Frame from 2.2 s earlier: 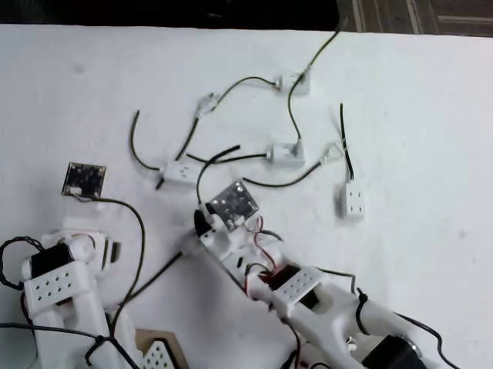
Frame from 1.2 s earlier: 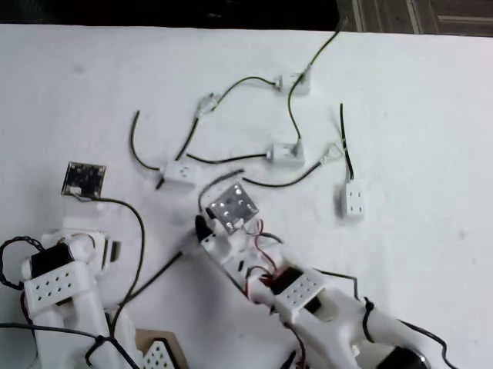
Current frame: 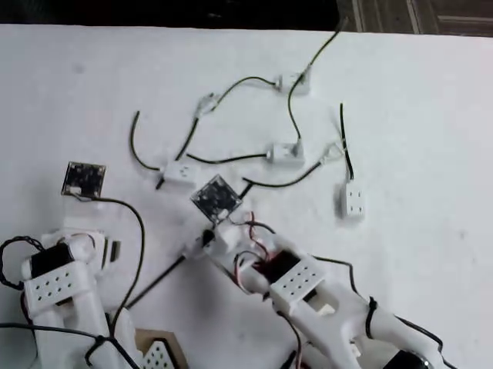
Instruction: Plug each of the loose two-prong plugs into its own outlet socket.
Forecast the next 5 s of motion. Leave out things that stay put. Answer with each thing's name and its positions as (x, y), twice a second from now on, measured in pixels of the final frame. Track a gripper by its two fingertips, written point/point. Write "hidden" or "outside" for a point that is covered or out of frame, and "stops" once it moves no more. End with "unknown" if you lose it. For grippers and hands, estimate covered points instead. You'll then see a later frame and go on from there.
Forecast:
white outlet socket with cord: (201, 244) (200, 244) (203, 244) (217, 187) (232, 129) (268, 89) (290, 112) (290, 120) stops
white two-prong plug with cord: (213, 234) hidden hidden hidden hidden hidden (306, 110) hidden hidden (297, 110) (297, 110)
left gripper: (108, 251)/(92, 249) (108, 251)/(92, 249) (108, 251)/(92, 249) (108, 251)/(92, 249) (108, 251)/(92, 249) (108, 251)/(92, 249) (108, 251)/(92, 249) (108, 251)/(92, 249) (106, 245)/(90, 243) (96, 217)/(80, 212) (128, 192)/(114, 181)
right gripper: (206, 233)/(217, 225) (206, 238)/(218, 229) (209, 240)/(220, 231) (224, 184)/(236, 176) (240, 128)/(252, 121) (279, 89)/(292, 85) (300, 106)/(315, 104) (277, 121)/(295, 116) (257, 148)/(276, 139) (280, 230)/(298, 221) (296, 248)/(314, 243)

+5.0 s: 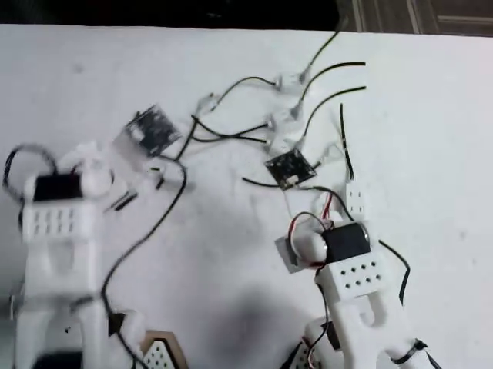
white outlet socket with cord: (180, 174) (180, 175) (179, 176) (179, 176) (178, 177) (178, 178) (177, 181) hidden (181, 202) (183, 204) (188, 206)
left gripper: (128, 192)/(114, 181) (143, 186)/(129, 174) (157, 179)/(144, 168) (175, 188)/(161, 169) (184, 190)/(168, 167) (177, 174)/(161, 159) (179, 194)/(167, 172) (187, 217)/(172, 184) (186, 218)/(172, 191) (188, 214)/(175, 193) (192, 213)/(179, 193)

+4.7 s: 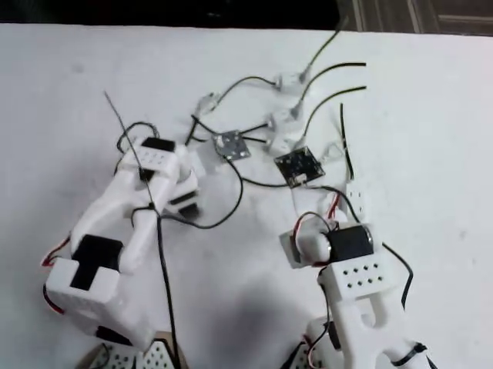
white outlet socket with cord: (184, 206) (190, 206) (195, 208) (200, 215) (204, 220) (204, 220) (204, 220) (204, 220) (202, 218) (196, 208) (187, 199)
left gripper: (190, 214)/(176, 194) (193, 212)/(181, 193) (195, 201)/(184, 185) (194, 194)/(182, 179) (185, 220)/(178, 208) (159, 224)/(151, 200) (169, 228)/(153, 207) (164, 237)/(151, 218) (162, 242)/(152, 223) (161, 233)/(150, 210) (159, 221)/(147, 197)

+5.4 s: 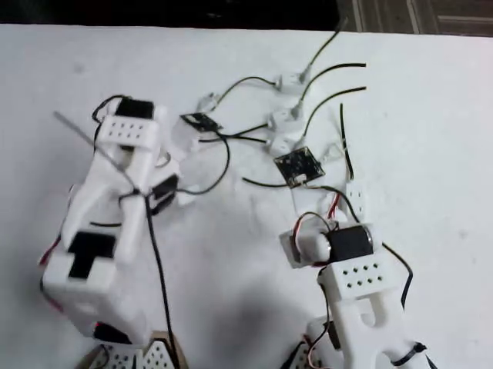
white outlet socket with cord: (179, 197) (186, 175) (183, 167) (180, 163) (177, 158) (175, 155) (176, 155) (182, 160) (185, 180) (189, 226) (194, 243)
left gripper: (158, 213)/(146, 190) (157, 187)/(143, 167) (157, 169)/(139, 151) (162, 170)/(142, 149) (167, 171)/(146, 147) (170, 167)/(153, 146) (173, 166)/(159, 147) (175, 174)/(163, 154) (174, 196)/(163, 176) (174, 244)/(163, 224) (181, 258)/(169, 236)

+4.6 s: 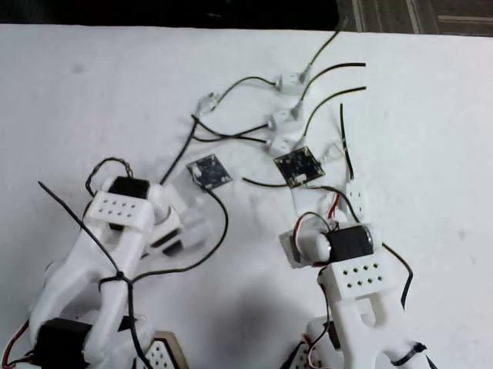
white outlet socket with cord: (191, 234) (194, 245) (194, 249) (196, 248) (202, 240) (205, 236) stops
left gripper: (175, 252)/(164, 232) (182, 260)/(170, 237) (197, 264)/(183, 238) (202, 260)/(189, 236) (210, 247)/(196, 229) (217, 235)/(200, 219) (216, 228)/(197, 211) (209, 221)/(189, 204) (152, 208)/(129, 195) (119, 234)/(96, 229) (94, 234)/(75, 236)
right gripper: (298, 244)/(317, 238) (298, 244)/(317, 238) (298, 244)/(317, 238) (298, 244)/(317, 238) (298, 244)/(317, 238) (298, 244)/(317, 238) (298, 244)/(317, 238) (298, 244)/(317, 238) (298, 244)/(317, 238) (300, 236)/(319, 231) (230, 208)/(246, 197)

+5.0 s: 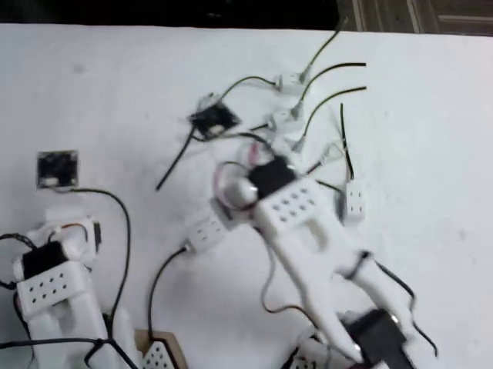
white two-prong plug with cord: (206, 105) (206, 105) (206, 105) (192, 103) (188, 103) hidden (180, 105) stops
left gripper: (94, 234)/(75, 236) (85, 239)/(67, 243) stops
right gripper: (230, 208)/(246, 197) (172, 194)/(187, 184) (161, 184)/(176, 175) (161, 182)/(173, 174) (158, 167)/(170, 160) (153, 150)/(166, 141) (193, 181)/(208, 172) (202, 198)/(217, 188) (190, 197)/(205, 187) (178, 196)/(193, 186) (166, 195)/(180, 185)

